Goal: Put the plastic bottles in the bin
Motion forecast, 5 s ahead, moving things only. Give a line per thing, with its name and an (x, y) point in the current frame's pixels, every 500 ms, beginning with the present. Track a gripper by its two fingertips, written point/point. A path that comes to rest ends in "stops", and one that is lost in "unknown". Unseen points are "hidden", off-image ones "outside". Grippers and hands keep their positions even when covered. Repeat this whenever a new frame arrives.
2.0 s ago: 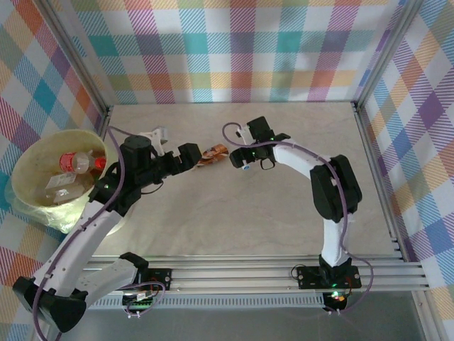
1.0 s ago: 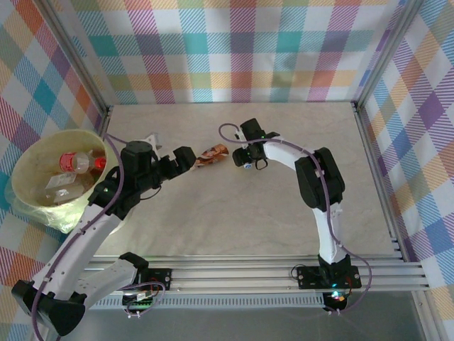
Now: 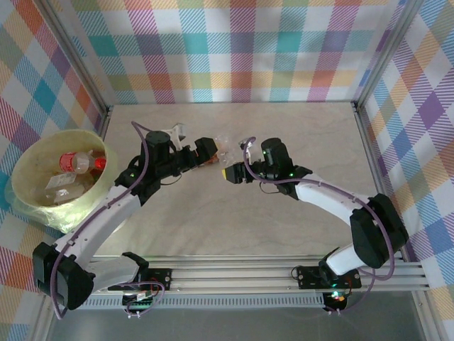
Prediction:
clear plastic bottle with white cap: (228, 153) (219, 162) (218, 165) (206, 168) (178, 154) hidden hidden hidden hidden hidden (72, 183)
robot's left gripper: (201, 155)/(217, 146) (206, 155)/(220, 147) (209, 155)/(218, 149) (201, 155)/(211, 149) (155, 131)/(169, 126) (58, 125)/(79, 115) (7, 162)/(26, 148) (8, 181)/(24, 164) (15, 186)/(38, 160) (23, 172)/(47, 143) (56, 176)/(74, 149)
robot's right gripper: (224, 171)/(233, 167) (211, 176)/(217, 171) (211, 181)/(217, 174) (214, 185)/(225, 172) (226, 170)/(245, 155) (235, 163)/(258, 151) (235, 163)/(258, 153) (234, 164)/(257, 155) (234, 167)/(257, 158) stops

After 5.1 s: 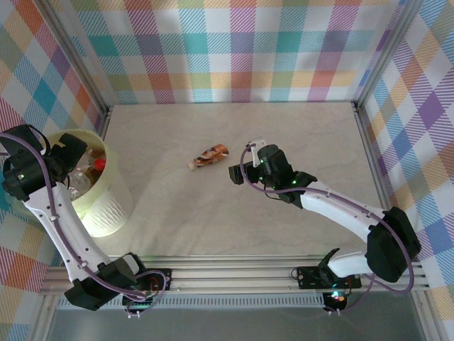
clear plastic bottle with white cap: (72, 183) (75, 183) (69, 188) hidden hidden (60, 191) stops
robot's left gripper: (58, 175)/(76, 147) (70, 161)/(85, 133) (86, 166)/(96, 138) (89, 149)/(96, 123) (108, 137)/(114, 116) (197, 135)/(221, 128) (209, 137)/(231, 145) (209, 141)/(229, 150) (211, 151)/(226, 158) (214, 153)/(225, 158) (211, 139)/(222, 142)
robot's right gripper: (233, 168)/(256, 159) (232, 169)/(255, 161) (233, 170)/(256, 162) (233, 169)/(256, 162) (236, 164)/(260, 159) (243, 164)/(268, 160) (263, 174)/(288, 173) (269, 175)/(295, 174) (271, 178)/(297, 177) (267, 180)/(292, 179) (260, 182)/(283, 177)

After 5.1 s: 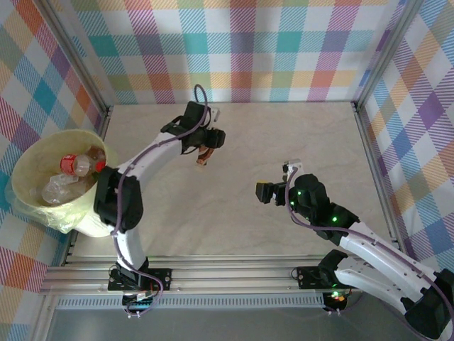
brown-labelled plastic bottle: (208, 146) (179, 130) (93, 123) (27, 142) hidden hidden hidden (54, 166) hidden hidden hidden
robot's left gripper: (209, 135)/(221, 138) (176, 111)/(191, 113) (59, 90)/(83, 85) outside outside outside/(9, 138) (1, 166)/(23, 136) (26, 172)/(43, 143) (89, 120)/(108, 100) (112, 123)/(136, 108) (146, 137)/(167, 138)
robot's right gripper: (259, 183)/(282, 178) (251, 183)/(273, 177) (243, 178)/(264, 171) (238, 173)/(259, 165) (238, 174)/(259, 165) (239, 172)/(261, 164) (243, 169)/(266, 162) (244, 169)/(267, 163) (257, 163)/(281, 161) (284, 162)/(309, 166) (311, 166)/(337, 174)

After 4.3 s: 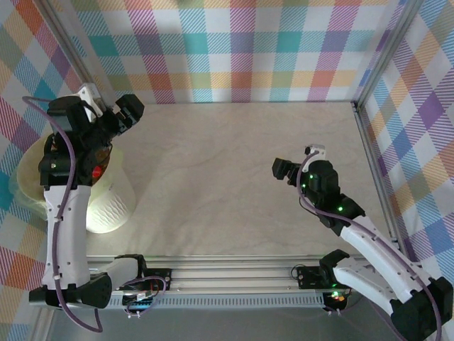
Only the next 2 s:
robot's left gripper: (116, 117)/(138, 102) (122, 139)/(148, 136) (152, 161)/(174, 160) (145, 174)/(168, 173) (147, 173)/(169, 171)
robot's right gripper: (278, 159)/(302, 162) (306, 163)/(332, 170) (313, 172)/(338, 178) (302, 165)/(325, 167) (300, 165)/(323, 166)

